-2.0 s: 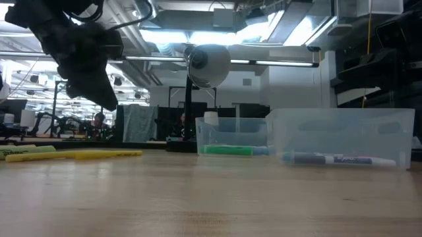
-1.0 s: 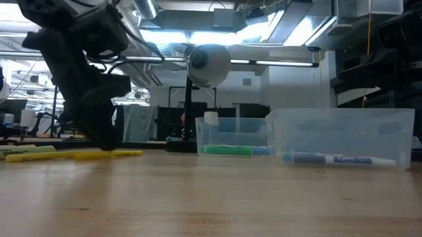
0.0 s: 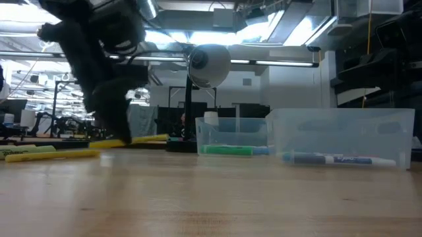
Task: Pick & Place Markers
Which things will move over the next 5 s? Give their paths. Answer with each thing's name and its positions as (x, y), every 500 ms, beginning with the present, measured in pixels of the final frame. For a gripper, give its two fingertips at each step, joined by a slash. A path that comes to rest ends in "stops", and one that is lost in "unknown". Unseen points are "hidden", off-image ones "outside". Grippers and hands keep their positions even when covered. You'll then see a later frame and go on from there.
slim yellow highlighter: (129, 141) (187, 89) (215, 52) (220, 39) (220, 37) (221, 33) (222, 28) (223, 25) (224, 28) (242, 39) (284, 53)
robot's left gripper: (128, 143)/(129, 143) (190, 92)/(191, 92) (215, 54)/(216, 53) (220, 45)/(220, 43) (220, 44)/(221, 42) (222, 37)/(223, 36) (225, 30)/(225, 28) (226, 24)/(227, 22) (226, 24)/(227, 22) (222, 36)/(225, 30) (212, 61)/(215, 54)
robot's right gripper: (343, 80)/(342, 80) (343, 80)/(342, 80) (343, 80)/(342, 80) (341, 72)/(341, 72) outside (324, 1)/(323, 2) outside/(262, 2) outside/(228, 10) (227, 0)/(228, 3) (228, 20)/(228, 23) (274, 38)/(276, 39)

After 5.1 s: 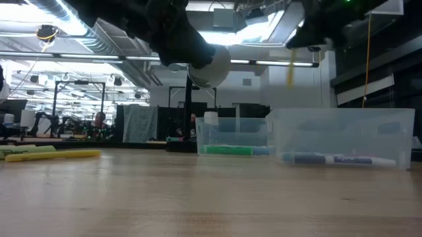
slim yellow highlighter: (292, 56) (328, 79) (336, 97) hidden hidden hidden hidden hidden hidden hidden hidden
slim yellow highlighter: (53, 155) (53, 155) (53, 155) (53, 155) (53, 155) (53, 155) (53, 155) (53, 155) (51, 155) (53, 155) (93, 130)
robot's left gripper: (212, 62)/(215, 55) (212, 62)/(215, 55) (210, 65)/(213, 59) (206, 72)/(209, 66) (178, 98)/(179, 93) (132, 114)/(135, 111) (95, 131)/(99, 134) (62, 137)/(66, 140) (55, 152)/(56, 157) (51, 160)/(50, 160) (83, 147)/(82, 148)
robot's right gripper: (289, 44)/(290, 45) (326, 73)/(328, 73) (329, 91)/(335, 91) (325, 96)/(340, 97) (319, 97)/(332, 97) (298, 60)/(301, 67) (286, 22)/(285, 39) (275, 45)/(275, 58) (273, 39)/(273, 54) (271, 44)/(273, 60) (263, 49)/(266, 65)

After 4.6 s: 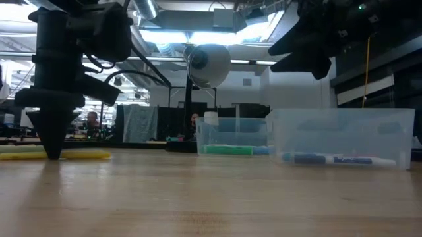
slim yellow highlighter: (54, 155) (102, 123) (150, 91) (179, 67) (194, 49) (209, 30) (211, 33) (211, 35) (214, 44) (227, 51) (259, 46)
robot's left gripper: (54, 158)/(54, 159) (91, 142)/(90, 143) (143, 107)/(143, 107) (194, 51)/(194, 50) (211, 29)/(210, 28) (216, 23)/(216, 22) (215, 36)/(215, 35) (214, 38)/(214, 35) (214, 44)/(214, 35) (202, 68)/(201, 57) (190, 85)/(188, 77)
robot's right gripper: (269, 51)/(272, 67) (262, 46)/(266, 63) (258, 33)/(261, 52) (248, 29)/(250, 47) (248, 9)/(247, 31) (234, 1)/(234, 22) outside/(213, 8) (213, 4)/(213, 9) (213, 8)/(213, 13) (218, 31)/(219, 34) (256, 34)/(259, 36)

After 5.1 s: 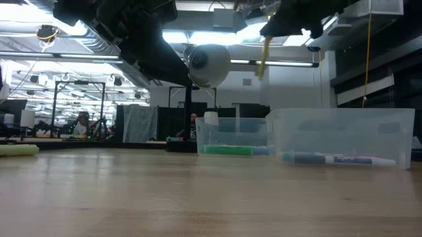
slim yellow highlighter: (267, 43) (304, 44) (319, 70) (321, 91) hidden hidden hidden hidden hidden hidden hidden
thick pale yellow highlighter: (17, 150) (17, 150) (17, 150) (17, 150) (17, 150) (17, 150) (17, 150) (17, 150) (17, 150) (19, 151) (27, 150)
robot's left gripper: (190, 85)/(188, 77) (190, 85)/(188, 77) (190, 85)/(188, 77) (189, 85)/(188, 77) (187, 89)/(185, 80) (126, 100)/(122, 93) (49, 110)/(47, 108) (17, 111)/(21, 114) outside outside (10, 152)/(10, 154)
robot's right gripper: (264, 31)/(267, 32) (302, 36)/(305, 37) (315, 64)/(318, 64) (319, 87)/(323, 87) (320, 90)/(328, 91) (317, 89)/(325, 90) (289, 59)/(295, 62) (276, 45)/(280, 51) (271, 41)/(275, 47) stops

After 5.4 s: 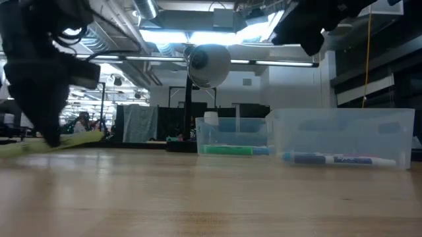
thick pale yellow highlighter: (50, 144) (100, 120) (130, 106) (153, 86) (168, 65) (173, 52) (177, 40) (185, 29) (197, 27) (217, 28) (233, 30)
robot's left gripper: (57, 147)/(57, 146) (107, 124)/(106, 122) (137, 109)/(137, 106) (158, 91)/(158, 88) (173, 70)/(173, 66) (178, 57)/(177, 54) (182, 45)/(182, 41) (191, 29)/(191, 24) (204, 29)/(203, 25) (221, 28)/(221, 24) (241, 27)/(242, 23)
robot's right gripper: (274, 32)/(273, 41) outside outside (372, 25)/(357, 33) (365, 49)/(351, 54) stops

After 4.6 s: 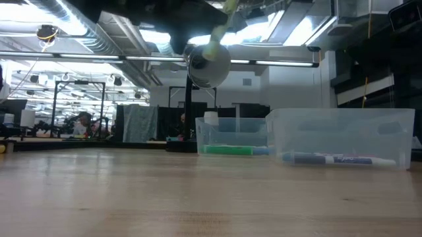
thick pale yellow highlighter: (222, 28) (236, 30) (233, 49) (228, 61) (226, 78) (224, 92) (229, 138) (231, 149) stops
robot's left gripper: (226, 29)/(226, 25) (241, 31)/(242, 28) (236, 52)/(238, 51) (230, 63)/(231, 63) (227, 77)/(228, 77) (224, 93)/(227, 94) (222, 92)/(227, 96) (218, 76)/(223, 81) (190, 24)/(193, 27) (171, 33)/(172, 35) (142, 56)/(143, 51)

